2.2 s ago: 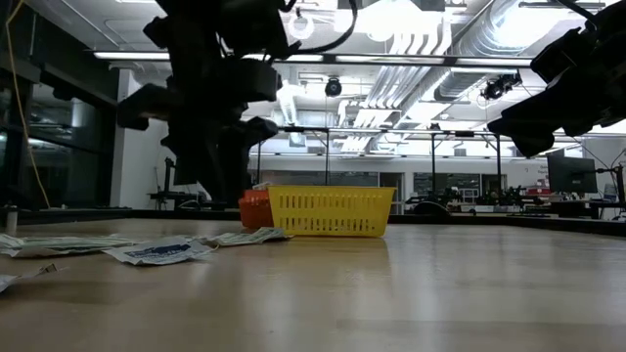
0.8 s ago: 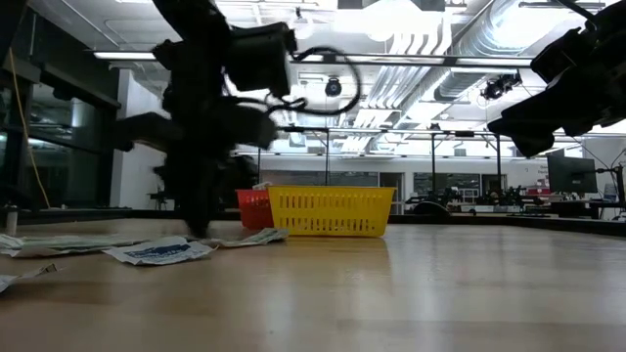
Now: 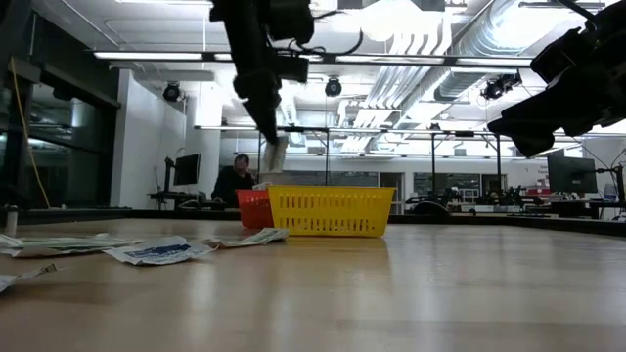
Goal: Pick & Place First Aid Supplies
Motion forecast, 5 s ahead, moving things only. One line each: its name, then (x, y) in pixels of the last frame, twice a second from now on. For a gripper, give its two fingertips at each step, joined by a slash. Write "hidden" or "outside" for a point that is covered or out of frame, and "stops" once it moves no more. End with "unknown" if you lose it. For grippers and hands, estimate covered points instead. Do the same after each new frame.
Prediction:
white bandage packet: (275, 155) (285, 174) (291, 186) hidden hidden hidden hidden hidden hidden hidden hidden
robot's left gripper: (273, 143)/(273, 143) (282, 162)/(282, 162) (286, 176)/(286, 176) (285, 171)/(285, 173) (273, 128)/(275, 127) (238, 114)/(243, 111) (234, 95)/(233, 89) (251, 168)/(232, 167) (212, 230)/(179, 234) (215, 264)/(188, 272) (200, 266)/(200, 266)

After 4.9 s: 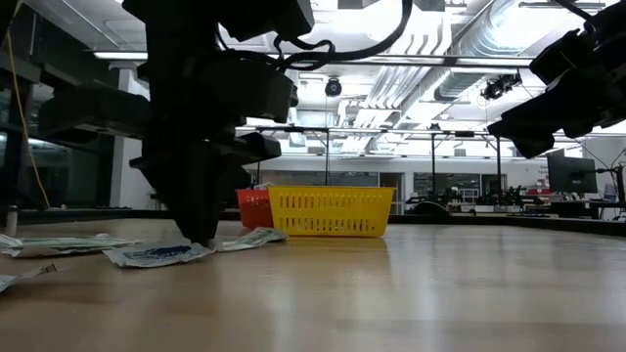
white bandage packet: (242, 240) (244, 180) (273, 135) (289, 139) (291, 179) (292, 193) (296, 191) (296, 191) (296, 191) (296, 191) hidden
robot's left gripper: (199, 275)/(198, 275) (227, 162)/(227, 162) (269, 83)/(269, 83) (290, 123)/(290, 123) (288, 172)/(288, 172) (289, 182)/(290, 183) (270, 168)/(269, 169) (250, 145)/(252, 141) (269, 130)/(280, 128) (287, 168)/(309, 163) (276, 231)/(299, 236)

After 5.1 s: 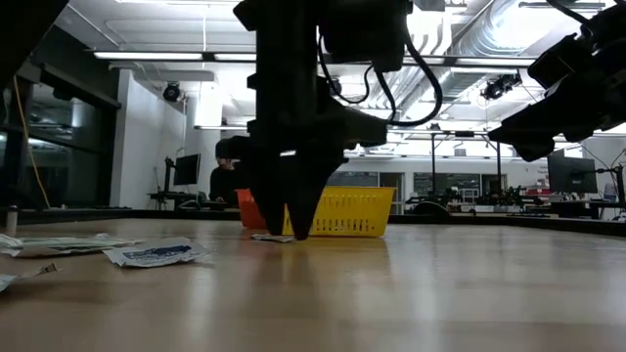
small white wipe packet: (277, 237) (277, 237) (268, 220) (260, 203) (259, 187) (289, 176) (319, 165) (339, 161) hidden hidden hidden
robot's left gripper: (277, 233)/(299, 238) (283, 227)/(303, 232) (267, 244)/(283, 249) (253, 250)/(253, 250) (271, 178)/(271, 178) (340, 112)/(340, 112) (343, 132)/(343, 132) (337, 164)/(337, 164) (324, 188)/(324, 188) (334, 187)/(334, 187) (332, 177)/(333, 176)

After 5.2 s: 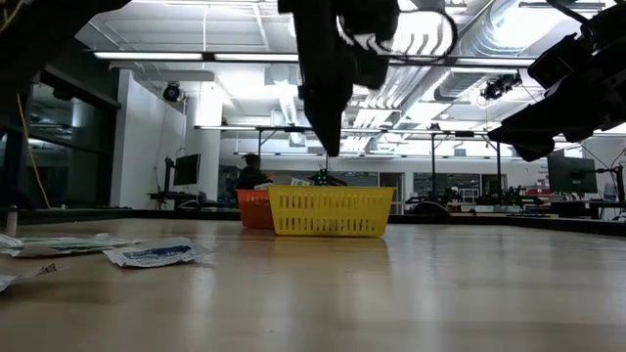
small white wipe packet: (113, 239) (113, 239) (113, 239) (114, 239) (114, 239) (115, 239) (137, 224) (173, 197) (209, 171) (278, 143) (311, 147)
robot's left gripper: (330, 159)/(331, 158) (284, 123)/(284, 122) (232, 131)/(232, 133) (130, 181)/(138, 182) (114, 204)/(126, 209) (99, 228)/(122, 238) (117, 234)/(130, 238) (107, 248)/(110, 250) (163, 208)/(163, 208) (286, 145)/(286, 145) (323, 143)/(323, 143)

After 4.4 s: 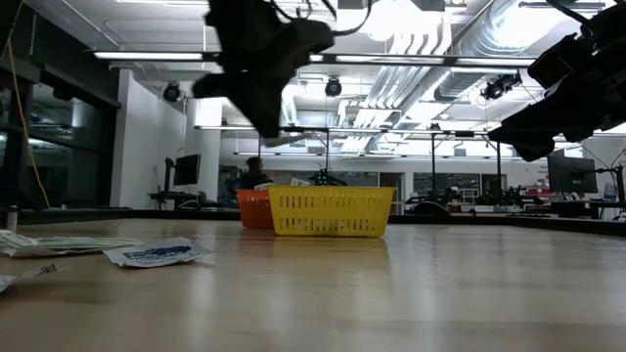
small white wipe packet: (271, 142) (304, 146) (322, 168) hidden hidden hidden hidden hidden hidden hidden hidden
robot's left gripper: (271, 145)/(271, 145) (324, 142)/(324, 142) (319, 172)/(319, 172) (321, 174)/(314, 179) (275, 141)/(271, 142) (204, 122)/(204, 122) (99, 160)/(99, 160) (82, 210)/(19, 205) (77, 241)/(11, 244) (73, 244)/(45, 246) (58, 245)/(56, 245)

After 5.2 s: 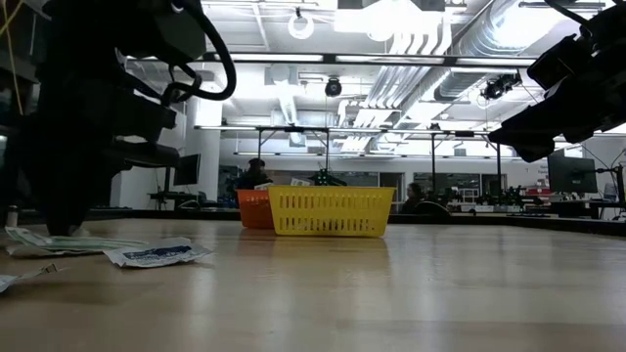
white bandage packet: (51, 243) (111, 201) (161, 190) (211, 179) (261, 167) (267, 179) (272, 191) stops
long green-printed packet: (74, 242) (129, 229) (133, 233) (136, 237) (140, 242) stops
robot's left gripper: (57, 244)/(56, 244) (112, 191)/(112, 191) (224, 135)/(224, 135) (249, 143)/(249, 143) (255, 158)/(255, 158) (264, 173)/(264, 173) (264, 174)/(261, 175) (241, 144)/(243, 142) (208, 111)/(216, 108) (175, 100)/(189, 97) (144, 145)/(178, 137)

